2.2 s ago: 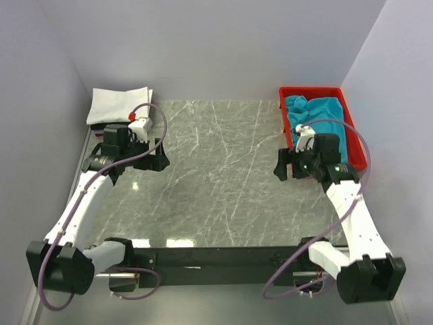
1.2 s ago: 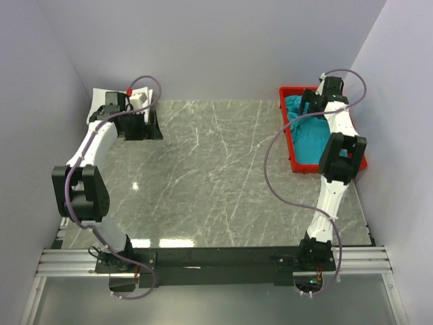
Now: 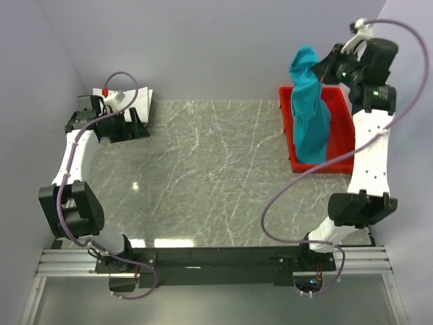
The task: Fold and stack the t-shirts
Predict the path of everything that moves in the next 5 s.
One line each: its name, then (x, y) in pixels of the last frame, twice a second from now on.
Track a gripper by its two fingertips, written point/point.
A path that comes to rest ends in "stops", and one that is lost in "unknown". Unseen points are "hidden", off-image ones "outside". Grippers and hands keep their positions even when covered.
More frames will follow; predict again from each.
teal t-shirt: (310, 112) (261, 120) (237, 167) (229, 173) (216, 178) (200, 184) (199, 184) (201, 187) (202, 201) stops
robot's left gripper: (131, 138)/(149, 134) (125, 131)/(142, 128) (133, 143)/(148, 144) (152, 149)/(165, 149) (144, 155)/(156, 152) (166, 150)/(179, 148) (176, 157)/(176, 157) (142, 174)/(142, 174) (129, 167)/(140, 171) (151, 164)/(158, 171) (160, 162)/(164, 170)
robot's right gripper: (311, 68)/(311, 68) (251, 67)/(252, 66) (242, 159)/(254, 150) (247, 176)/(257, 170) (207, 198)/(212, 191) (250, 174)/(260, 167) (262, 177)/(264, 176) (264, 191)/(264, 191) (262, 200)/(268, 187) (267, 208)/(273, 201) (265, 205)/(271, 200)

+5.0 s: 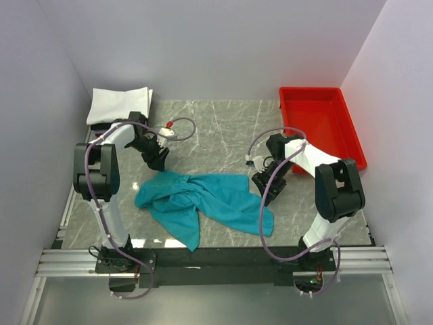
teal t-shirt: (202, 202) (202, 202) (187, 182) (189, 185) (191, 187) (193, 188) (194, 188) (198, 189) (198, 189) (198, 189) (187, 181)
robot's left gripper: (160, 162)/(164, 170) (161, 173)/(161, 173) (140, 146)/(140, 146) (150, 171)/(150, 171) (150, 216)/(150, 216) (150, 216)/(150, 216) (150, 213)/(150, 213) (150, 212)/(150, 212) (150, 212)/(150, 212) (151, 208)/(151, 208) (138, 149)/(138, 149)
robot's right gripper: (265, 205)/(271, 200) (260, 205)/(264, 202) (254, 171)/(259, 168) (266, 173)/(272, 169) (266, 178)/(270, 172) (261, 180)/(265, 174) (263, 183)/(263, 183) (272, 203)/(272, 197) (264, 201)/(266, 195) (265, 206)/(265, 206) (269, 160)/(269, 160)

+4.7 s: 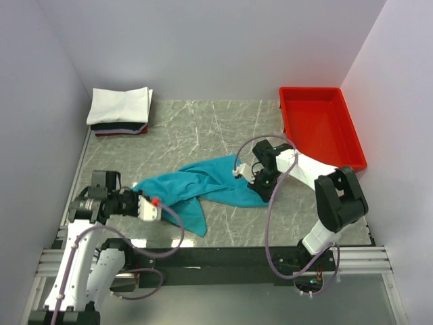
teal t-shirt: (198, 189) (188, 169) (199, 126) (194, 126) (199, 154) (205, 187) (207, 185) (208, 187) (208, 193) stops
robot's left gripper: (149, 200)/(149, 200) (125, 121)/(125, 121) (104, 77)/(104, 77) (56, 88)/(56, 88) (56, 90)/(56, 90) (127, 129)/(127, 129) (144, 123)/(144, 123) (147, 143)/(147, 143) (150, 175)/(150, 175) (148, 183)/(148, 183) (149, 188)/(150, 191)
robot's right gripper: (265, 201)/(265, 201) (272, 135)/(272, 135) (278, 80)/(278, 80) (310, 86)/(310, 86) (309, 90)/(309, 90) (263, 127)/(263, 127) (262, 126)/(262, 126) (264, 131)/(264, 131) (269, 145)/(269, 145) (271, 152)/(271, 152) (271, 163)/(273, 157)

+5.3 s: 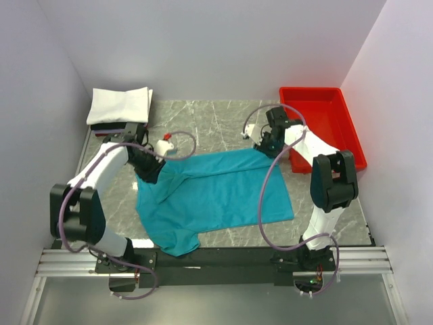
teal t-shirt: (208, 195) (208, 195) (208, 195) (208, 195) (205, 192) (191, 176) stops
robot's left gripper: (154, 180)/(157, 183) (173, 175)/(175, 177) (187, 187)/(188, 189) (154, 162)/(156, 163) (146, 167)/(148, 167) (141, 141)/(145, 142) (118, 141)/(131, 152) (127, 212)/(135, 225) (130, 215)/(135, 230) (142, 217)/(143, 232) (144, 219)/(148, 233)
robot's right gripper: (269, 158)/(271, 154) (265, 156)/(266, 155) (266, 155)/(267, 154) (258, 152)/(259, 150) (257, 150)/(258, 149) (253, 136)/(255, 133) (254, 151)/(264, 135) (260, 214)/(263, 204) (260, 214)/(263, 204) (261, 210)/(262, 208) (262, 207)/(262, 207)

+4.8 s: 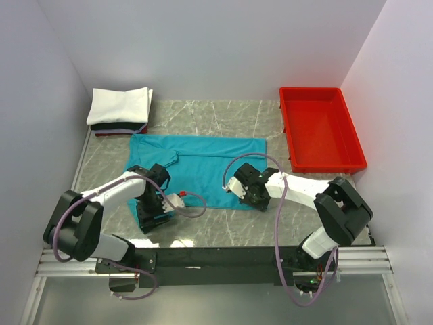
teal t-shirt: (191, 175) (191, 175) (193, 175) (196, 170) (197, 166) (198, 164) stops
robot's left gripper: (144, 218)/(147, 232) (144, 223)/(144, 223) (140, 217)/(140, 217) (140, 187)/(140, 187) (149, 161)/(149, 161) (149, 155)/(149, 155) (150, 154)/(150, 154) (149, 153)/(149, 153) (133, 143)/(137, 150) (116, 175)/(125, 176) (118, 178)/(128, 178)
robot's right gripper: (261, 209)/(262, 207) (263, 206)/(263, 206) (264, 206)/(264, 206) (264, 191)/(264, 191) (263, 178)/(263, 178) (264, 172)/(264, 172) (263, 171)/(263, 171) (263, 166)/(263, 166) (263, 165)/(266, 160) (261, 179)/(267, 174) (264, 178)/(272, 176)

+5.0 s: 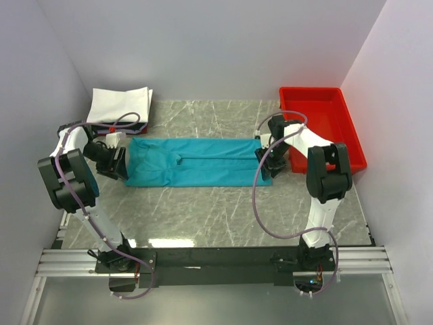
robot's left gripper: (118, 178)/(128, 178) (120, 183)/(130, 183) (123, 182)/(131, 181) (131, 179)/(136, 178) (131, 178)/(131, 178) (129, 179)/(129, 179) (129, 178)/(134, 177) (133, 180)/(133, 180) (125, 182)/(125, 182) (119, 175)/(125, 175) (138, 181)/(144, 181)
robot's right gripper: (263, 179)/(272, 177) (265, 181)/(270, 180) (264, 180)/(269, 180) (264, 175)/(267, 175) (270, 178)/(270, 178) (272, 180)/(272, 180) (272, 181)/(272, 181) (272, 181)/(272, 181) (272, 181)/(272, 181) (268, 179)/(274, 177) (256, 153)/(259, 151)

